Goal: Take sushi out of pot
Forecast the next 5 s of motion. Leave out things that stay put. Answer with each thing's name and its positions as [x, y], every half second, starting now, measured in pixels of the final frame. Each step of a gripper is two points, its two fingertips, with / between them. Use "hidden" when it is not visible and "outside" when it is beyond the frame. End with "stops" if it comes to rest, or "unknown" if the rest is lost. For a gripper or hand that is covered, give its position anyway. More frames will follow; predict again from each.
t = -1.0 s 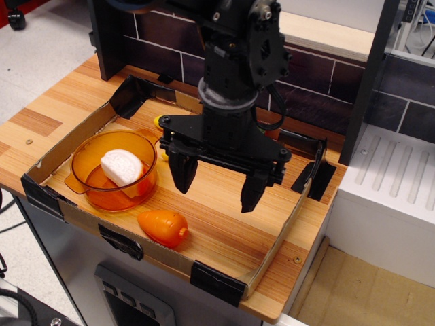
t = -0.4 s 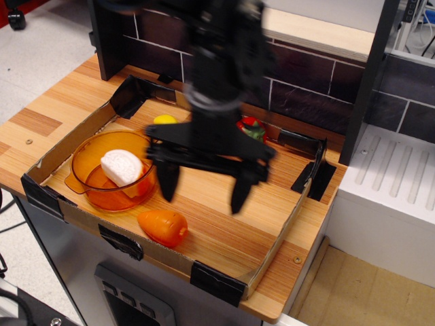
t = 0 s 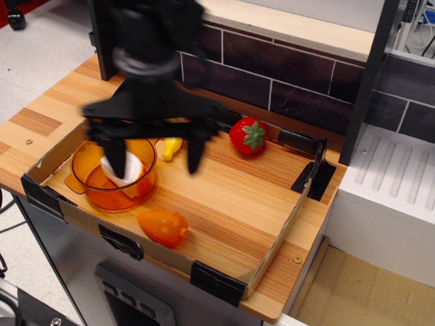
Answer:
salmon sushi toy: [126, 173] [126, 173] [126, 173] [126, 173] [126, 174] [122, 173] [118, 166] [106, 112] [175, 132] [218, 195] [239, 226]
black robot gripper: [120, 178]/[192, 174] [82, 163]/[148, 146] [75, 153]/[135, 134] [92, 169]/[145, 151] [94, 183]/[145, 164] [96, 184]/[143, 166] [101, 173]/[135, 160] [85, 121]/[123, 104] [152, 137]/[198, 131] [198, 194]/[240, 202] [217, 225]/[262, 231]

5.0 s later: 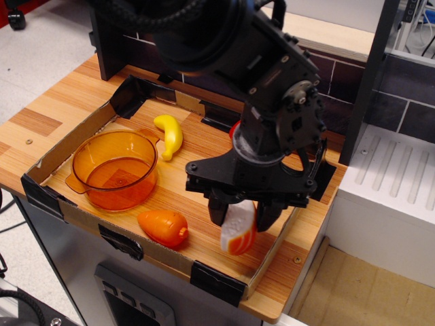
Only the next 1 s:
salmon sushi toy: [239, 226] [239, 236] [226, 242]
black robot gripper: [217, 225]/[262, 231] [217, 234]/[264, 239] [205, 237]/[268, 245]

